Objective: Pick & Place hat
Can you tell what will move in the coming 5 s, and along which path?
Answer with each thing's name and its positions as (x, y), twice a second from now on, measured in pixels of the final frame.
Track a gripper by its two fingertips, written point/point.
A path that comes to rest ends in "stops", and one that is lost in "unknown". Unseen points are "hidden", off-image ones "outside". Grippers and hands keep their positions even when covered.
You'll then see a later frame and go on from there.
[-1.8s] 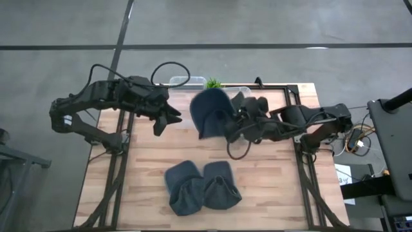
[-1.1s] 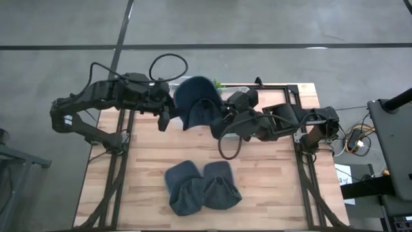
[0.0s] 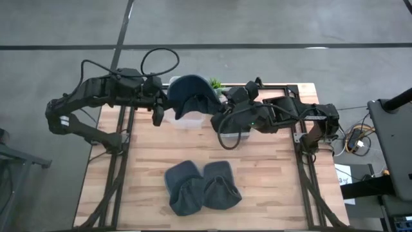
blue baseball cap: (194, 97) (184, 102) (184, 90) (185, 91) (185, 95) (186, 100) (188, 102) (190, 105) stops
robot's left gripper: (179, 102)/(179, 102) (172, 103)/(172, 103) (166, 89)/(166, 89) (171, 87)/(171, 87) (178, 93)/(178, 93) (173, 97)/(174, 97) (177, 102)/(178, 102) (178, 93)/(184, 95) (175, 89)/(179, 90) (166, 84)/(170, 86) (163, 83)/(166, 85)
robot's right gripper: (214, 99)/(222, 92) (222, 97)/(236, 83) (225, 98)/(239, 85) (226, 99)/(239, 85) (226, 100)/(239, 86) (226, 101)/(238, 87) (226, 102)/(238, 87) (225, 105)/(236, 90) (229, 126)/(238, 112) (234, 160)/(244, 150) (230, 174)/(241, 166)

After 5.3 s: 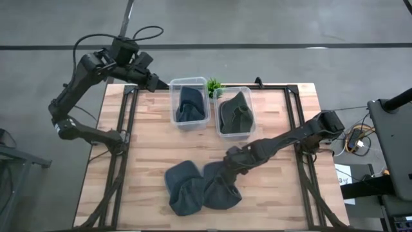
navy baseball cap: (221, 186) (221, 186) (222, 186) (221, 180) (217, 162) (210, 135) (203, 109) (197, 103) (196, 103) (195, 98) (183, 88)
robot's left gripper: (163, 83)/(167, 85) (164, 83)/(167, 85) (164, 83)/(167, 85) (164, 83)/(167, 85) (164, 83)/(167, 85) (167, 89)/(169, 91) (171, 85)/(173, 86) (179, 86)/(182, 88) (188, 91)/(190, 92) (187, 84)/(187, 84) (173, 75)/(173, 75)
robot's right gripper: (228, 178)/(238, 171) (223, 177)/(233, 172) (228, 172)/(229, 172) (225, 168)/(225, 168) (228, 156)/(228, 156) (216, 127)/(216, 127) (217, 100)/(217, 100) (212, 94)/(212, 94) (209, 94)/(210, 94) (207, 91)/(209, 91) (208, 97)/(217, 90)

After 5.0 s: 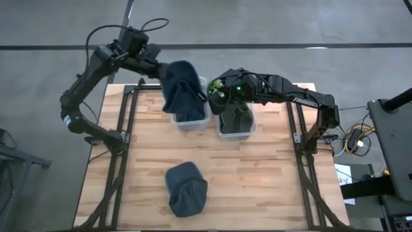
navy baseball cap: (183, 88) (186, 86) (189, 95) (189, 100) stops
robot's left gripper: (173, 75)/(173, 75) (174, 69)/(174, 69) (180, 82)/(180, 82) (183, 86)/(183, 86) (183, 87)/(184, 87) (183, 88)/(186, 90) (179, 80)/(183, 81) (173, 76)/(178, 77) (166, 72)/(170, 73) (164, 74)/(168, 75) (164, 75)/(168, 76)
robot's right gripper: (208, 97)/(217, 90) (210, 100)/(220, 92) (209, 103)/(219, 94) (209, 103)/(219, 94) (209, 103)/(219, 94) (209, 103)/(219, 95) (209, 110)/(218, 101) (210, 129)/(218, 119) (210, 139)/(219, 131) (205, 151)/(213, 143) (203, 163)/(211, 157)

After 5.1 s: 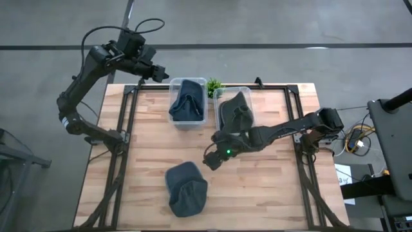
blue baseball cap: (186, 189) (186, 189) (186, 189) (186, 189) (185, 189) (183, 188) (185, 169) (189, 137) (193, 106) (191, 94) (190, 90)
robot's left gripper: (164, 75)/(168, 76) (164, 74)/(168, 76) (164, 74)/(168, 76) (164, 75)/(168, 76) (163, 75)/(167, 77) (164, 75)/(168, 77) (165, 77)/(169, 79) (167, 82)/(170, 84) (167, 82)/(170, 84) (167, 80)/(170, 81) (170, 78)/(172, 79)
robot's right gripper: (203, 163)/(211, 157) (200, 172)/(207, 164) (188, 184)/(195, 176) (193, 179)/(201, 171) (193, 181)/(200, 174) (193, 177)/(193, 177) (190, 163)/(190, 163) (192, 134)/(192, 134) (206, 103)/(206, 103) (207, 87)/(207, 87) (205, 86)/(206, 86)

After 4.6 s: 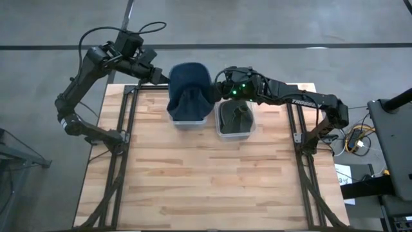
blue baseball cap: (191, 92) (189, 89) (190, 88) (187, 81) (189, 86) (190, 95) (189, 98) (186, 98) stops
robot's left gripper: (167, 80)/(170, 81) (172, 78)/(172, 79) (174, 76)/(174, 76) (169, 72)/(170, 72) (177, 74)/(177, 74) (180, 84)/(180, 84) (175, 88)/(176, 88) (175, 88)/(176, 89) (172, 82)/(176, 84) (169, 77)/(173, 79) (185, 87)/(185, 87)
robot's right gripper: (207, 87)/(207, 87) (205, 86)/(205, 86) (206, 88)/(208, 87) (219, 85)/(228, 79) (232, 81)/(241, 75) (230, 86)/(238, 80) (229, 87)/(237, 80) (229, 87)/(237, 80) (229, 87)/(237, 81) (231, 95)/(238, 90) (216, 108)/(216, 108)

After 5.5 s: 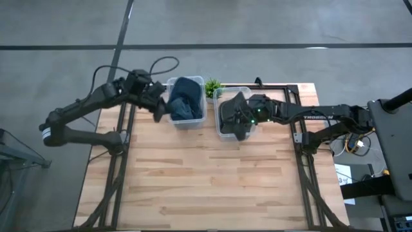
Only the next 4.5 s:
robot's left gripper: (176, 109)/(176, 109) (176, 122)/(176, 122) (170, 127)/(170, 127) (165, 128)/(165, 128) (160, 128)/(160, 128) (161, 126)/(161, 126) (166, 126)/(166, 126) (166, 137)/(166, 137) (167, 142)/(167, 142) (167, 144)/(167, 144)
robot's right gripper: (222, 122)/(222, 122) (227, 124)/(227, 124) (243, 125)/(243, 125) (256, 127)/(256, 127) (263, 128)/(263, 128) (262, 130)/(262, 130) (263, 129)/(263, 129) (263, 140)/(263, 140) (260, 140)/(260, 140) (259, 141)/(259, 141)

